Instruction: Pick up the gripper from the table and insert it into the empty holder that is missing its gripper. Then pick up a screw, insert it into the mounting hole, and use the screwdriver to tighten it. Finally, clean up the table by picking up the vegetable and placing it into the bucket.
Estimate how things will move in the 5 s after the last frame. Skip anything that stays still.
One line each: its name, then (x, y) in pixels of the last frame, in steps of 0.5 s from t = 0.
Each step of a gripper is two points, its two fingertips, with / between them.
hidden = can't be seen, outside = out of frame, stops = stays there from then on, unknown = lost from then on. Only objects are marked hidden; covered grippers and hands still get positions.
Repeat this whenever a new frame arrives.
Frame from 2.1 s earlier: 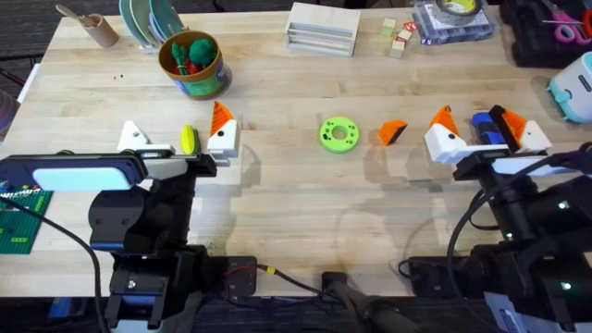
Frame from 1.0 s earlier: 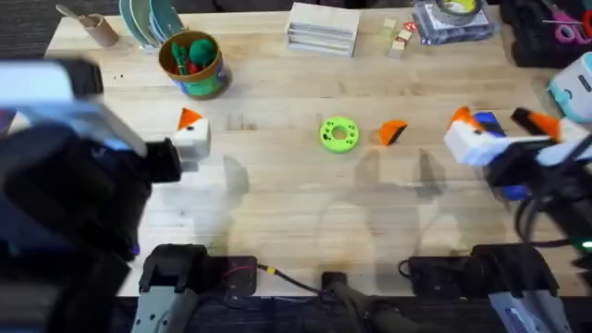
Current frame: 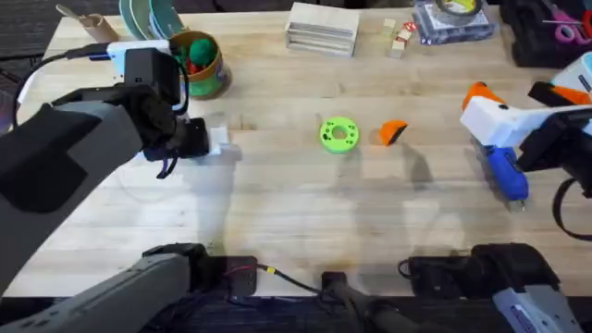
left gripper: (139, 139)/(213, 137) (89, 123)/(182, 115) (73, 94)/(197, 88) (94, 70)/(228, 77) (97, 51)/(234, 64) (86, 31)/(229, 43) (134, 65)/(252, 79) (183, 100)/(274, 115) (194, 108)/(279, 124) (196, 111)/(280, 126) (198, 113)/(280, 128)

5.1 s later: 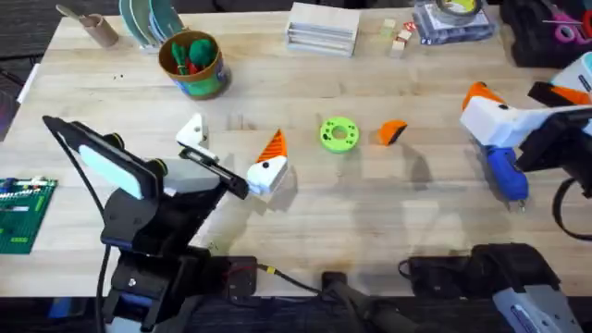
orange gripper finger: (392, 132) (392, 132) (392, 132) (392, 132) (392, 132) (390, 132) (387, 127) (381, 115) (349, 120) (278, 149) (266, 147)
left gripper: (199, 114)/(280, 129) (230, 120)/(303, 158) (242, 124)/(311, 171) (249, 128)/(315, 180) stops
right gripper: (479, 82)/(535, 86) (478, 82)/(529, 91) (446, 97)/(489, 97) (405, 116)/(441, 103) (381, 129)/(409, 110) (382, 131)/(402, 118) (383, 126)/(396, 120) (382, 111)/(393, 112) (353, 112)/(361, 118) (281, 139)/(287, 146) (271, 136)/(277, 144)

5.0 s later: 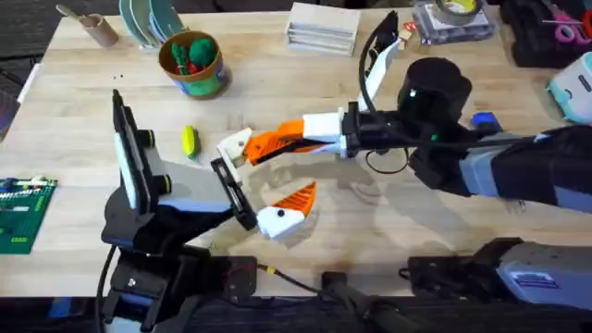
orange gripper finger: (266, 147) (259, 147) (250, 143) (244, 142) (253, 148) (257, 148) (261, 149) stops
left gripper: (251, 129)/(315, 181) (253, 130)/(316, 184) (242, 126)/(310, 174) (235, 124)/(305, 165) (248, 128)/(314, 179) (263, 133)/(316, 183) (279, 139)/(318, 188) (291, 143)/(319, 192) stops
right gripper: (271, 136)/(277, 144) (261, 136)/(266, 144) (248, 130)/(253, 140) (237, 130)/(244, 139) (240, 139)/(247, 146) (269, 130)/(281, 130) (298, 120)/(316, 114) (321, 120)/(341, 107) (318, 142)/(334, 128) (322, 140)/(332, 132) (325, 139)/(331, 134)

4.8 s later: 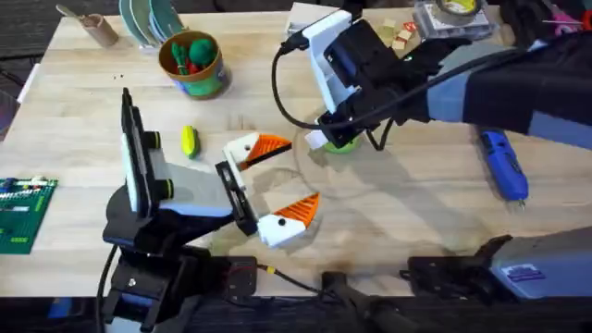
right gripper: (324, 139)/(329, 133) (327, 140)/(332, 135) (330, 141)/(335, 137) (332, 137)/(337, 132) (329, 108)/(333, 105) (281, 127)/(285, 122) (248, 147)/(253, 142) (246, 149)/(250, 144) (245, 150)/(250, 145) (238, 158)/(258, 135) (286, 93)/(314, 70)

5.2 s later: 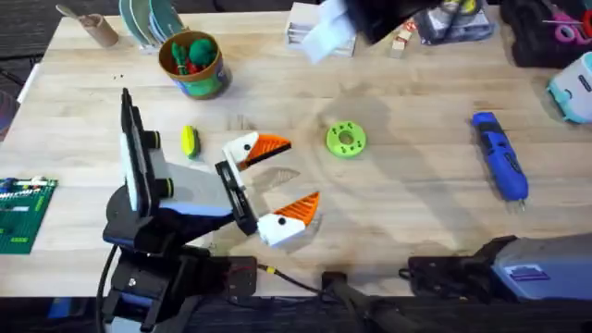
orange gripper finger: (265, 149) (273, 162) (283, 179) (286, 185) (286, 184) (286, 183) (286, 183) (286, 183) (286, 183) (285, 181) (283, 178)
small black screw: (247, 147) (254, 162) (262, 179) (265, 185) (265, 185) (265, 184) stops
blue electric screwdriver: (500, 158) (500, 158) (500, 158) (500, 158) (500, 158) (500, 159) (501, 157) (504, 153) (506, 148) (469, 111) (431, 74)
left gripper: (291, 143)/(319, 191) (299, 156)/(311, 177) (308, 176)/(310, 179) (312, 185)/(313, 188) (312, 185)/(313, 188) (312, 185)/(313, 188) (312, 185)/(313, 188) (312, 185)/(313, 188) (312, 185)/(313, 188) (310, 181)/(312, 183) (309, 176)/(311, 179)
right gripper: (310, 59)/(341, 39) (518, 72)/(560, 54) (499, 97)/(544, 80) (478, 124)/(533, 113) (463, 138)/(520, 130) (464, 143)/(505, 136) (473, 139)/(504, 132) (479, 132)/(508, 126) (485, 125)/(512, 119) (456, 85)/(478, 78) (427, 45)/(444, 37)

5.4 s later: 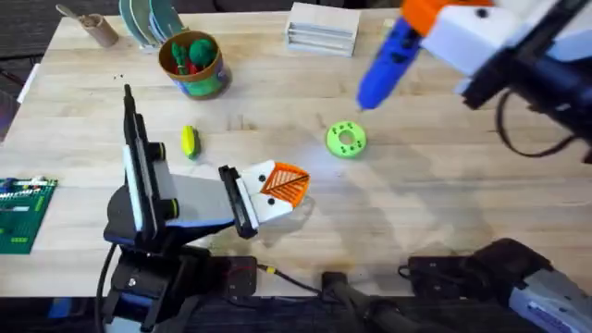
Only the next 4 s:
blue electric screwdriver: (401, 44) (301, 58) (265, 90) (262, 105) (260, 103) (255, 103) (254, 106) (282, 69) (318, 23)
right gripper: (403, 13)/(416, 4) (281, 36)/(298, 20) (234, 86)/(255, 58) (232, 106)/(254, 73) (230, 103)/(252, 70) (226, 101)/(247, 69) (224, 102)/(245, 72) (258, 62)/(276, 43) (300, 10)/(316, 7)

